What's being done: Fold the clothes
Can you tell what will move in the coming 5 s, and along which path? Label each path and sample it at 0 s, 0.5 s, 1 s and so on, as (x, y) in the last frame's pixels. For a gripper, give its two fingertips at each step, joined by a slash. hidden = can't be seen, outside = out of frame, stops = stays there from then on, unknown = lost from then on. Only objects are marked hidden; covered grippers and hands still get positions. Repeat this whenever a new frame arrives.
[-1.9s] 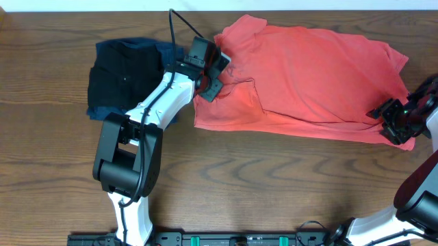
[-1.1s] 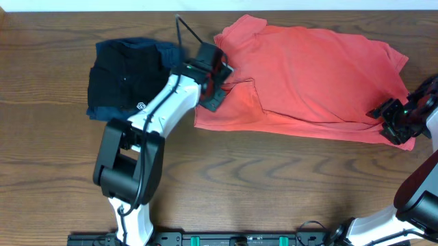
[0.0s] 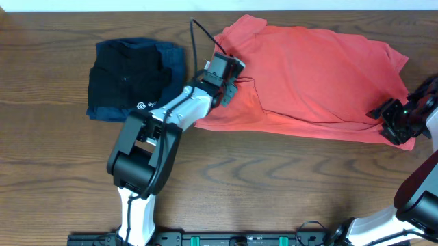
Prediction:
robot's left gripper: (223, 83)/(224, 83) (210, 71)/(223, 80) (203, 106)/(219, 115) (202, 112)/(218, 121) (202, 112)/(218, 121) (202, 112)/(218, 121) (195, 110)/(212, 118) (194, 110)/(213, 117) (197, 120)/(211, 124) (203, 120)/(211, 122) (207, 120)/(207, 121)
robot's right gripper: (368, 114)/(380, 131) (367, 115)/(380, 133) (408, 121)/(415, 138) (375, 115)/(384, 128) (384, 110)/(386, 114) (397, 118)/(401, 132) (410, 141)/(414, 152) (411, 151)/(417, 161) (408, 147)/(412, 153) (408, 146)/(414, 154) (411, 155)/(411, 155)

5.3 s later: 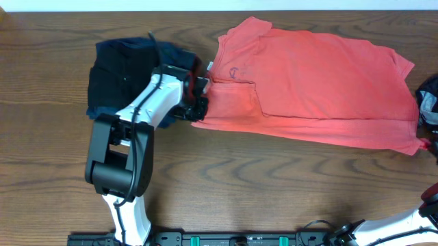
robot's left gripper: (199, 118)/(200, 118) (192, 115)/(193, 115) (192, 115)/(194, 115) (193, 115)/(193, 115) (185, 121)/(198, 123) (207, 95)/(223, 102) (196, 89)/(216, 97) (202, 50)/(224, 59) (196, 73)/(218, 79) (196, 126)/(216, 127) (206, 139)/(207, 139)
robot's right gripper: (432, 148)/(432, 148) (425, 149)/(431, 160) (403, 160)/(404, 161) (421, 156)/(421, 156) (421, 155)/(428, 166) (413, 132)/(419, 145) (422, 115)/(431, 129) (437, 116)/outside outside (435, 116)/outside (432, 117)/outside

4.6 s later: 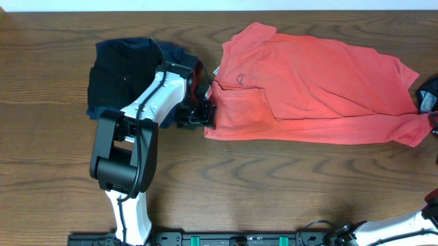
red t-shirt: (310, 89) (307, 91) (301, 89) stops
robot's left gripper: (199, 129)/(216, 128) (198, 135)/(199, 135) (184, 125)/(185, 125) (183, 125)/(184, 125) (180, 125)/(186, 125) (179, 126)/(188, 124) (179, 126)/(188, 124) (179, 126)/(188, 124) (179, 126)/(188, 124) (179, 129)/(191, 127) (193, 136)/(199, 136)
robot's right gripper: (433, 115)/outside (431, 121)/outside (424, 115)/outside outside outside (388, 93)/(409, 107) (382, 103)/(403, 114) (389, 111)/(390, 112) (419, 130)/(421, 132) (417, 125)/(431, 137) (406, 131)/(407, 132)

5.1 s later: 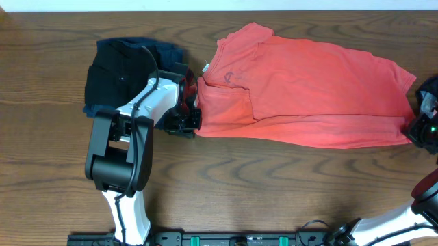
robot's left gripper: (193, 136)/(194, 136) (185, 134)/(185, 134) (176, 133)/(189, 133) (173, 133)/(192, 133) (173, 133)/(192, 133) (173, 133)/(192, 132) (175, 133)/(194, 133) (197, 71)/(220, 76) (207, 57)/(227, 63) (202, 83)/(213, 87) (190, 71)/(212, 79)
robot's right gripper: (405, 130)/(405, 130) (432, 142)/(434, 144) outside (398, 137)/(405, 146) (396, 147)/(397, 149) (406, 128)/(406, 128) (406, 117)/(414, 127) (414, 86)/(424, 97) (387, 95)/(398, 106) (388, 102)/(401, 114) (388, 106)/(401, 119)

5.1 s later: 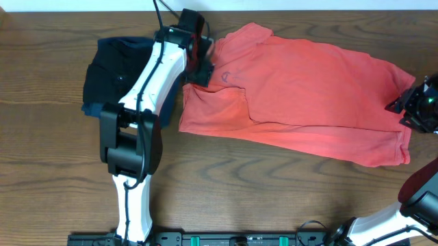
red t-shirt: (303, 95) (303, 95) (296, 105) (296, 114) (296, 116) (296, 116) (296, 116) (296, 116) (295, 117) (296, 122) (296, 122)
robot's left gripper: (190, 81)/(205, 86) (194, 116)/(203, 117) (191, 141)/(192, 141) (189, 150)/(190, 150) (192, 85)/(206, 88) (211, 54)/(225, 59) (228, 53)/(241, 60) (231, 57)/(232, 57) (214, 75)/(214, 76) (201, 71)/(218, 80) (233, 69)/(243, 79)
robot's right gripper: (387, 109)/(399, 121) (384, 128)/(384, 128) (381, 151)/(381, 151) (414, 166)/(414, 166) (433, 109)/(436, 116) (392, 90)/(398, 97) (384, 94)/(390, 101) stops

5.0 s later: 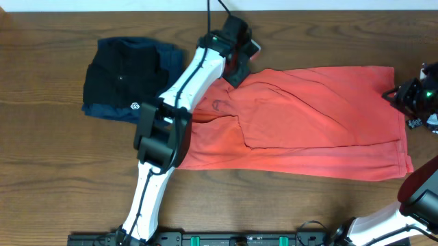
robot's left gripper: (232, 69)/(243, 79) (232, 64)/(232, 65) (222, 54)/(222, 54) (217, 83)/(221, 86) (219, 83)/(223, 85) (218, 84)/(222, 86) (218, 84)/(222, 86) (218, 84)/(222, 86) (218, 84)/(222, 86) (214, 83)/(227, 90) (226, 74)/(240, 83)
robot's right gripper: (383, 95)/(391, 102) (377, 102)/(383, 108) (377, 102)/(383, 108) (380, 95)/(388, 103) (378, 71)/(387, 78) (362, 65)/(374, 71) (367, 61)/(379, 67) (367, 65)/(372, 67) (392, 52)/(392, 52) (406, 78)/(406, 78) (387, 104)/(387, 104)

